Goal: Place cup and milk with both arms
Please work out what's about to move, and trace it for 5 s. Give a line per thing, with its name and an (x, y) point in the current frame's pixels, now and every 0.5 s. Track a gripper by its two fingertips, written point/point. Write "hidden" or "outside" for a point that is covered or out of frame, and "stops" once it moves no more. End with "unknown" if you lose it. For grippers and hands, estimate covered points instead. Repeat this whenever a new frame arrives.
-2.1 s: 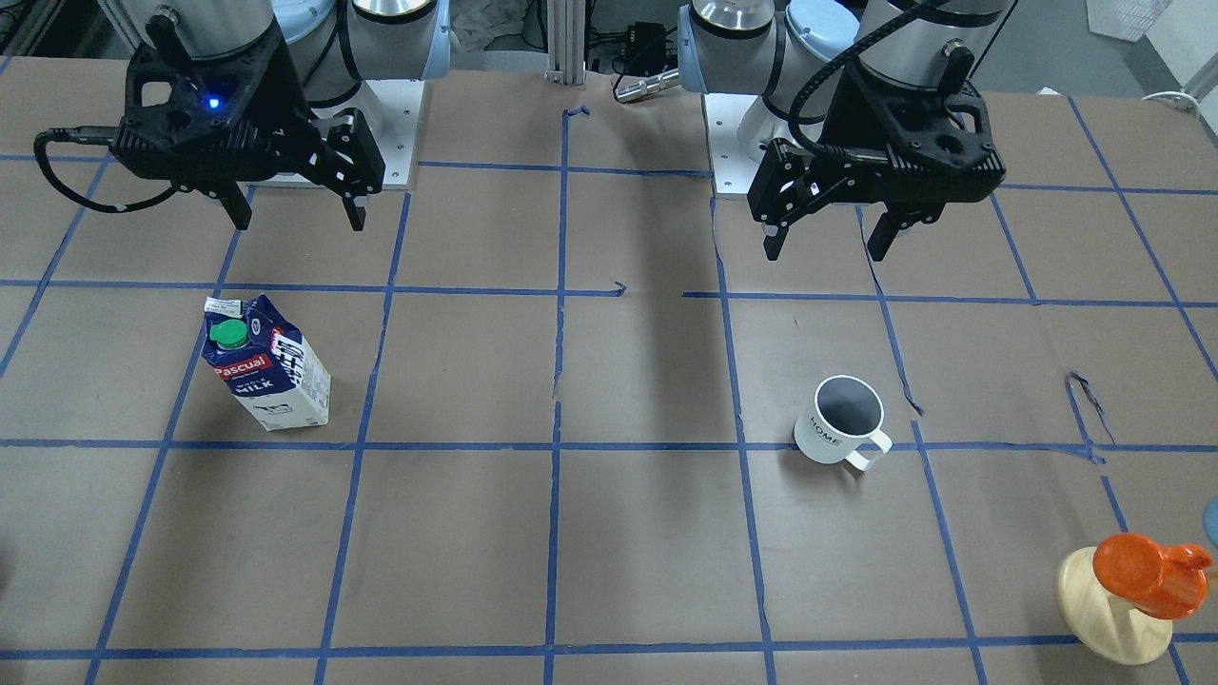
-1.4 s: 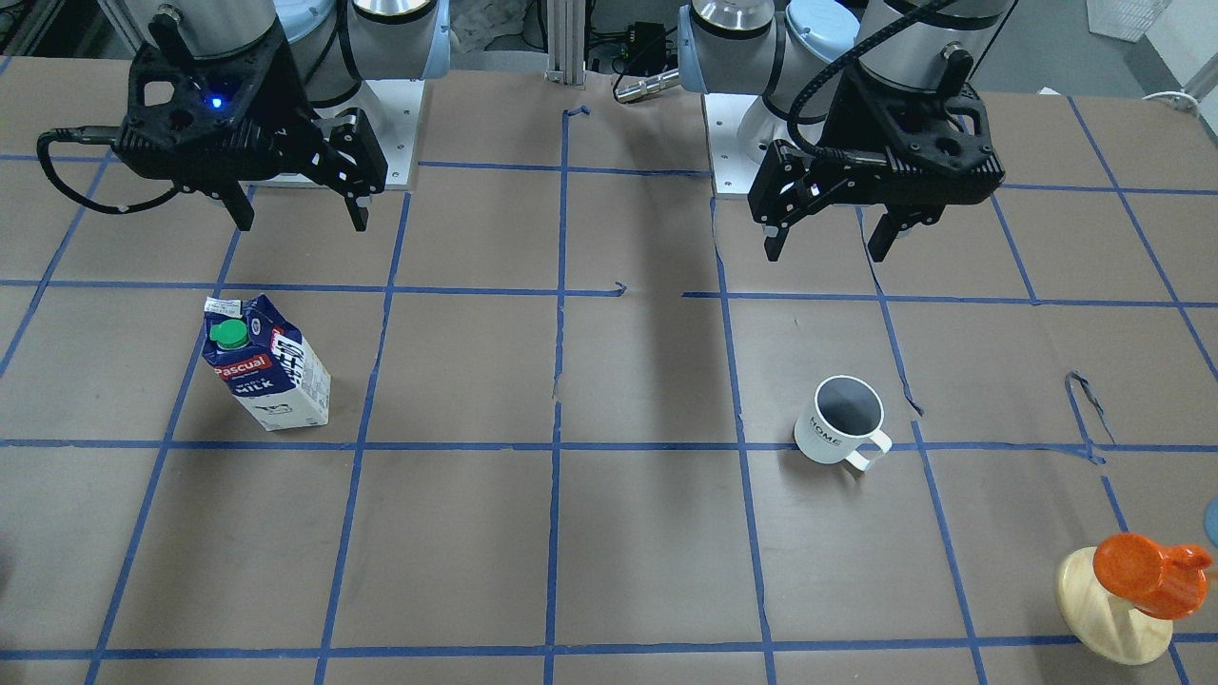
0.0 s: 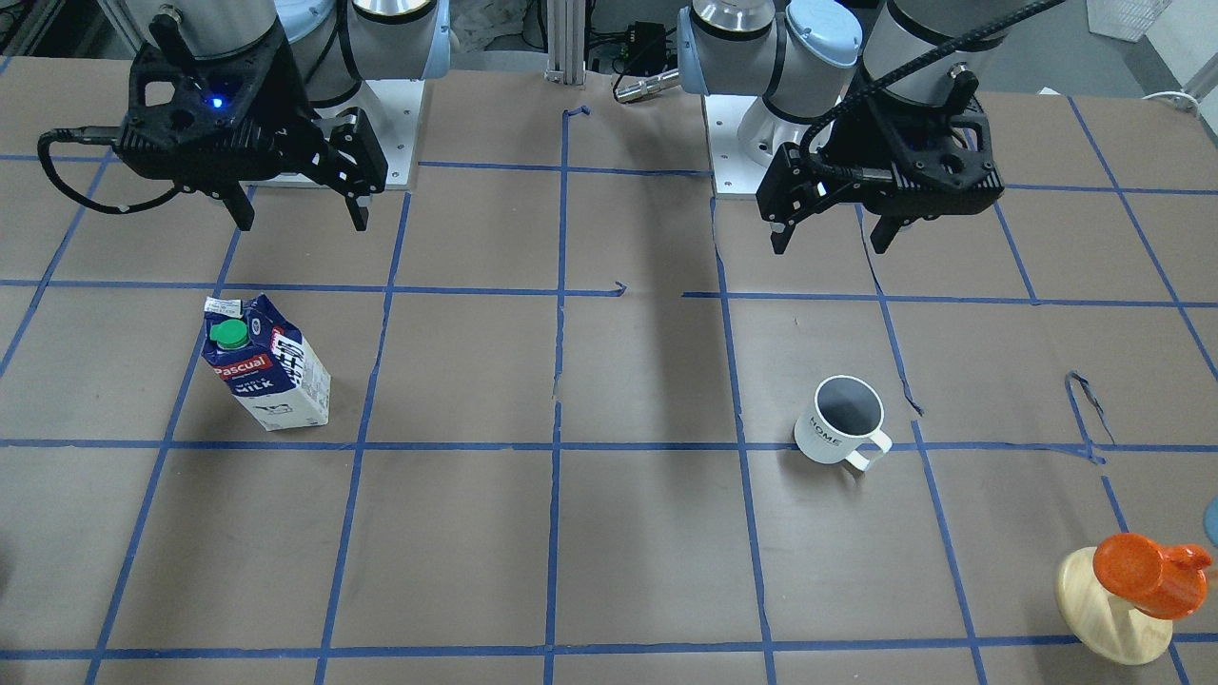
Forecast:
white mug: (841, 421) (841, 421) (841, 421) (841, 421) (838, 420) (828, 419) (818, 419) (712, 388) (648, 395) (606, 418) (572, 436)
robot's left gripper: (870, 252)/(779, 252) (878, 257)/(788, 258) (940, 305)/(858, 306) (945, 372)/(876, 378) (920, 403)/(857, 408) (890, 421)/(850, 425) (847, 423)/(844, 424) (753, 393)/(750, 394) (640, 379)/(637, 379) (610, 427)/(607, 428) (590, 438)/(587, 439)
robot's right gripper: (356, 224)/(252, 223) (356, 224)/(252, 223) (355, 224)/(251, 223) (355, 225)/(251, 224) (355, 225)/(251, 224) (355, 225)/(251, 224) (354, 225)/(249, 224) (350, 226)/(246, 225) (345, 226)/(240, 225) (341, 239)/(240, 239) (267, 301)/(174, 302)

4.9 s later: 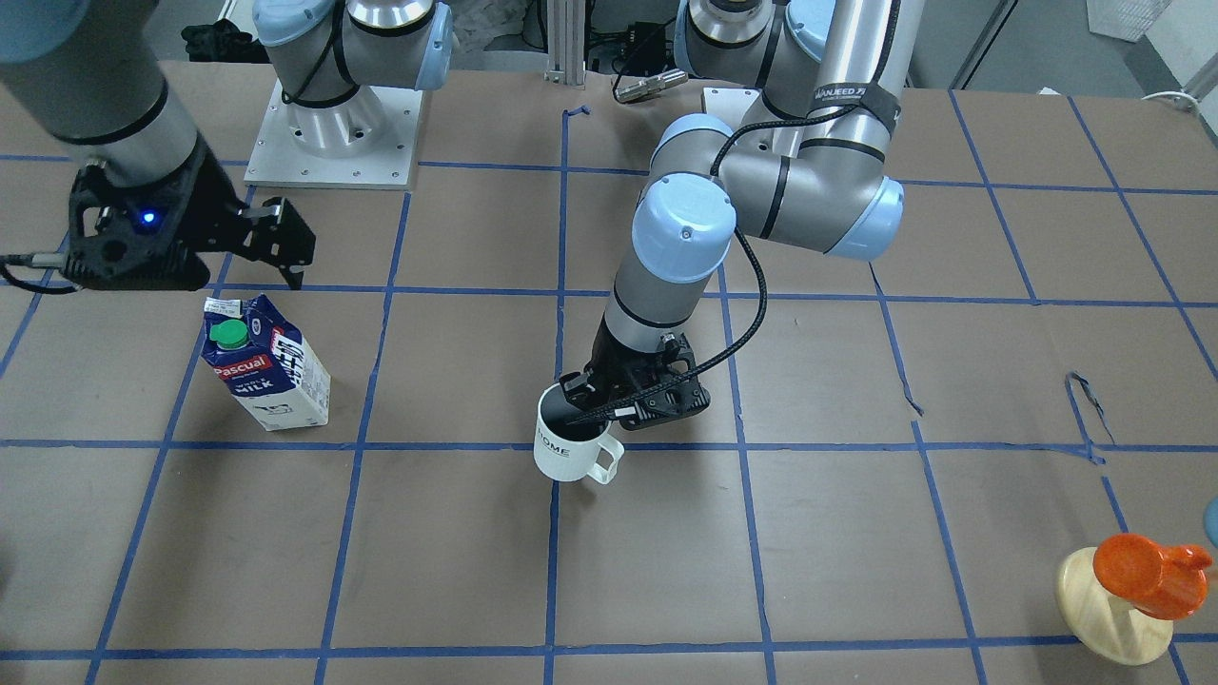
blue and white milk carton: (266, 363) (266, 363) (266, 366) (266, 376) (265, 385) (282, 395) (354, 410) (426, 424) (484, 436) stops
robot's left gripper: (593, 436)/(590, 437) (585, 438)/(580, 439) (649, 439)/(593, 448) (870, 365)/(791, 365) (940, 260)/(851, 258) (947, 247)/(853, 248) (943, 248)/(850, 250) stops
robot's right gripper: (282, 287)/(187, 288) (265, 328)/(177, 331) (278, 341)/(196, 345) (280, 344)/(203, 349) (259, 352)/(219, 354) (266, 375)/(224, 376) (372, 406)/(330, 404) (457, 410)/(420, 409) (486, 403)/(449, 404) (484, 403)/(446, 405) (484, 403)/(421, 403)

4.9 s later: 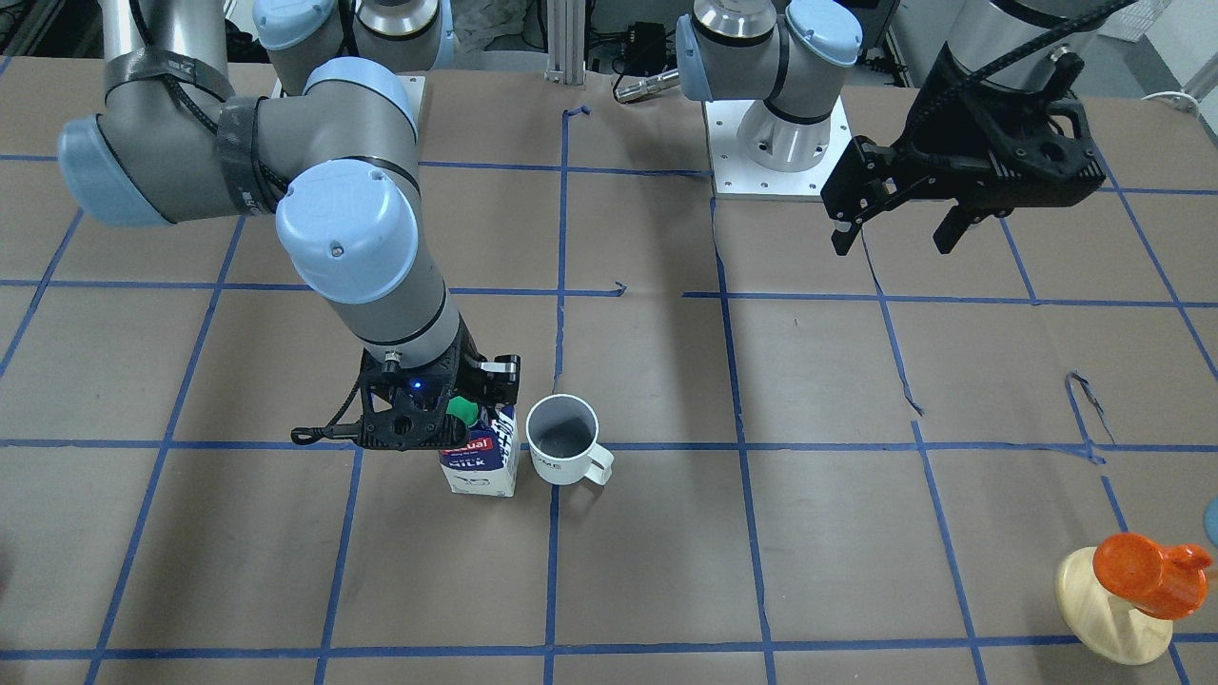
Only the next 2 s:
robot's right gripper: (484, 403)/(429, 404) (478, 376)/(388, 377) (399, 261)/(294, 267) (355, 203)/(250, 202) (345, 210)/(237, 209)

